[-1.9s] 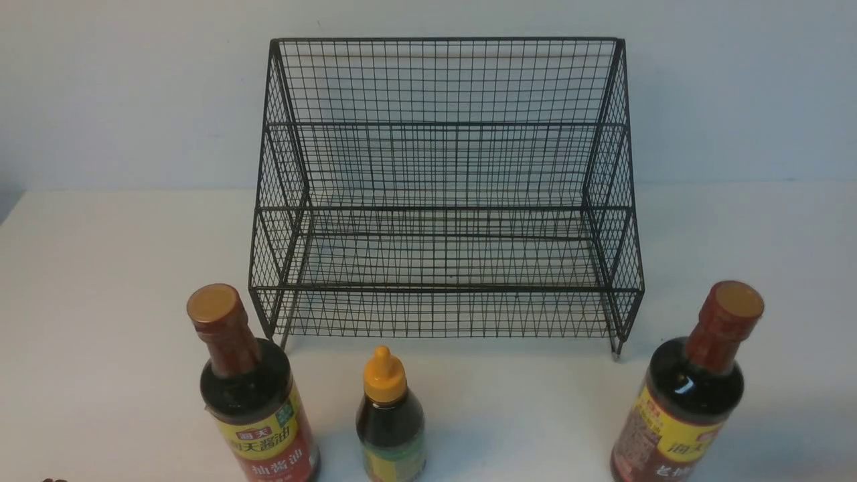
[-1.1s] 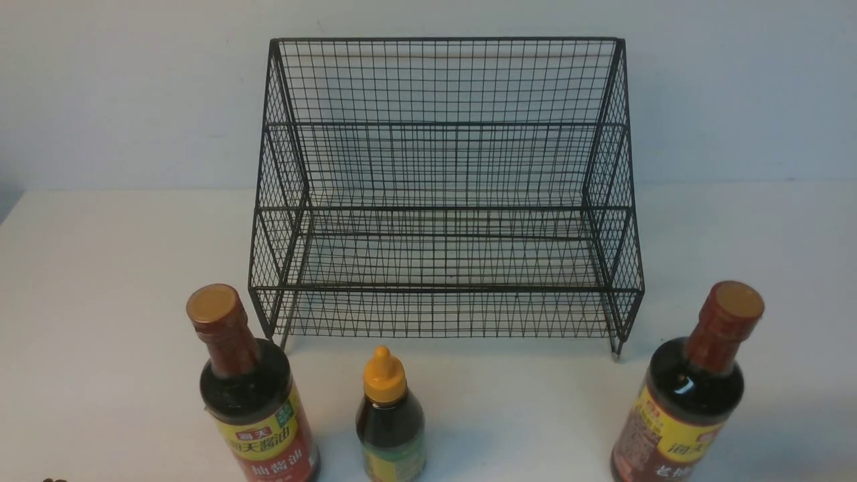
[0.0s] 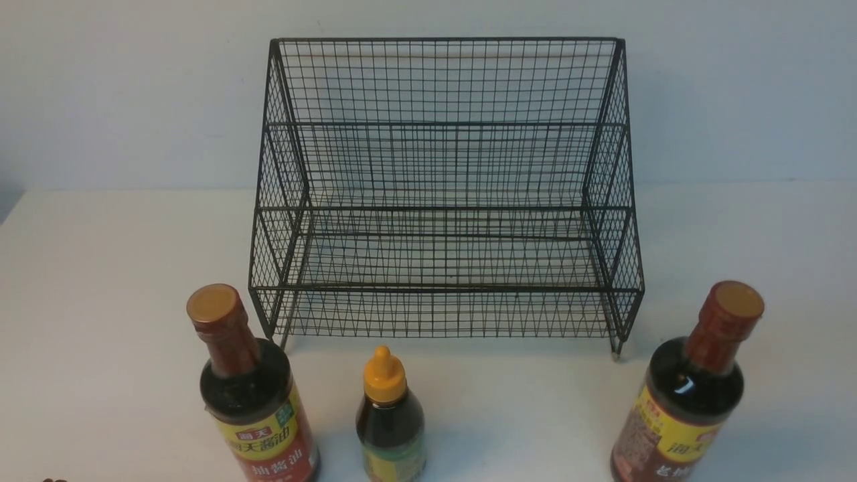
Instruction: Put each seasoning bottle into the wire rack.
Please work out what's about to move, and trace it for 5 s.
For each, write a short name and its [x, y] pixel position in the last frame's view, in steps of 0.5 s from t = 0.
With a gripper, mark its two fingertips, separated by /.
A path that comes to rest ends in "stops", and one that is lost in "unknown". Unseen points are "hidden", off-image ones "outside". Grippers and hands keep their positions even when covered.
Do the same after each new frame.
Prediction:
dark soy sauce bottle with brown label: [684, 392] [684, 392] [684, 392] [684, 392] [690, 360] [688, 183] [645, 77] [613, 89] [603, 114] [596, 147] [587, 173]
robot's right gripper: outside [839, 274]/outside [719, 320]/[771, 305] [679, 334]/[729, 315] [704, 332]/[731, 316] [728, 7]/outside outside outside outside [593, 84]/[619, 77] [593, 75]/[638, 64]

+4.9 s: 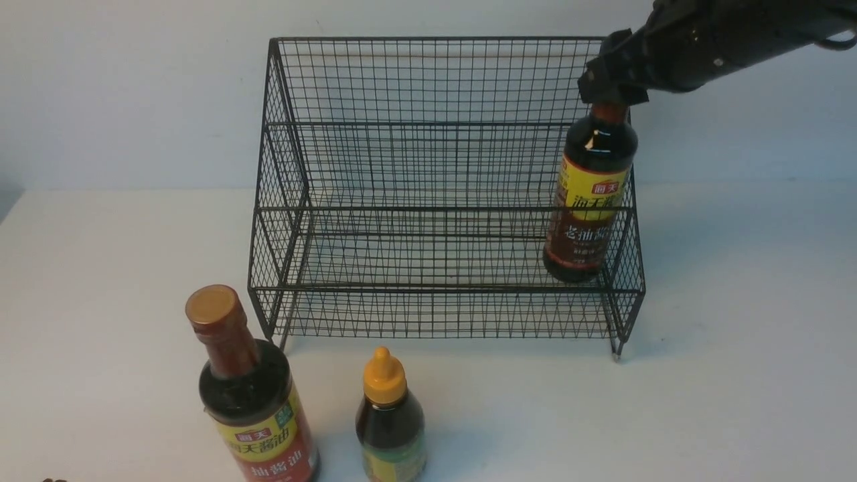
robot's left gripper: [51, 481]/[51, 481] [51, 481]/[51, 481] [51, 481]/[51, 481] [51, 481]/[51, 481] [51, 481]/[51, 481] [51, 481]/[51, 481] [51, 481]/[51, 481] [51, 481]/[51, 481] [51, 481]/[51, 481] [51, 481]/[51, 481] [100, 451]/[100, 451]
robot's right gripper: [593, 85]/[625, 77] outside outside outside outside outside outside outside outside outside outside

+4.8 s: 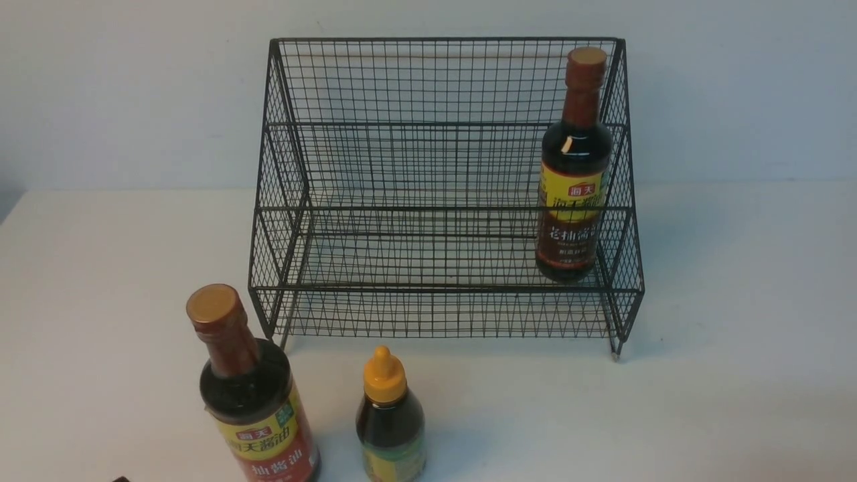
light soy sauce bottle with red label: [253, 395] [253, 395] [253, 395] [253, 395] [251, 392] [242, 214] [225, 63] [254, 55] [297, 99] [314, 142] [306, 160]
robot's left gripper: [111, 475]/[111, 475] [5, 378]/[5, 378] [109, 282]/[153, 295] [163, 265]/[237, 293] [210, 271]/[236, 283] [184, 89]/[215, 103] outside outside outside [271, 2]/[295, 11] [271, 34]/[295, 45]

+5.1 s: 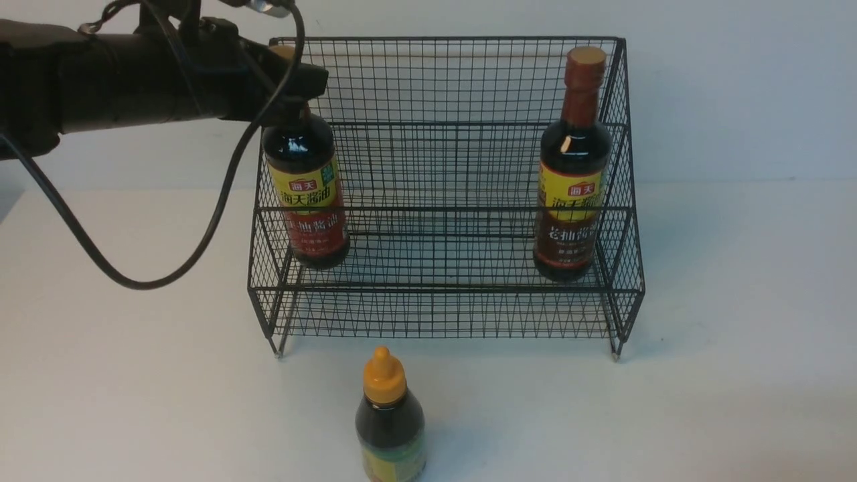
light soy sauce bottle with red label: [304, 163] [311, 168] [318, 171] stops
small squeeze bottle with orange cap: [391, 419] [391, 419] [391, 419] [391, 419] [391, 419] [391, 419] [389, 419] [398, 382] [413, 244] [422, 203] [426, 227]
robot's left gripper: [267, 38]/[291, 48] [248, 13]/[289, 27] outside [127, 194]/[127, 194] [238, 386]/[258, 393] [324, 325]/[383, 354] [347, 350]/[403, 374] [362, 304]/[391, 319] [346, 101]/[380, 116] [401, 182]/[428, 197] [413, 192]/[439, 205]

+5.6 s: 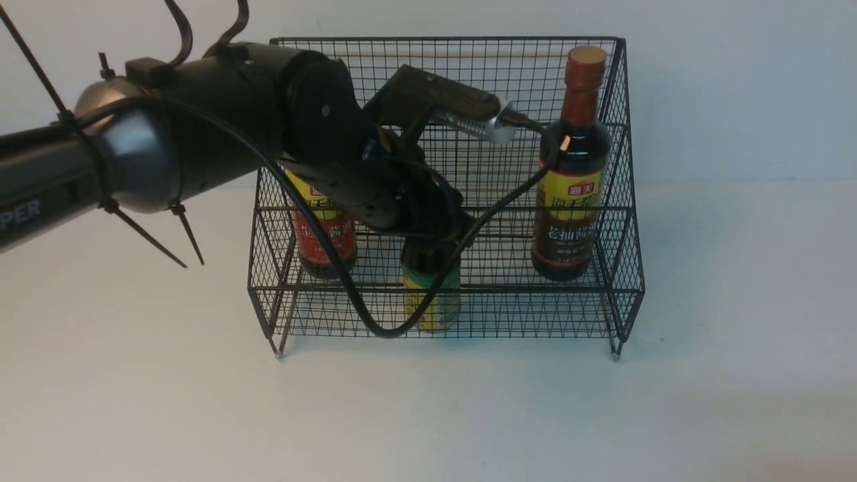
robot's left gripper: [408, 194]/[443, 207] [401, 168]/[444, 181] [346, 93]/[411, 112] outside/[5, 111] outside [72, 465]/[72, 465] [100, 454]/[100, 454] [15, 450]/[15, 450] [16, 479]/[16, 479] stops

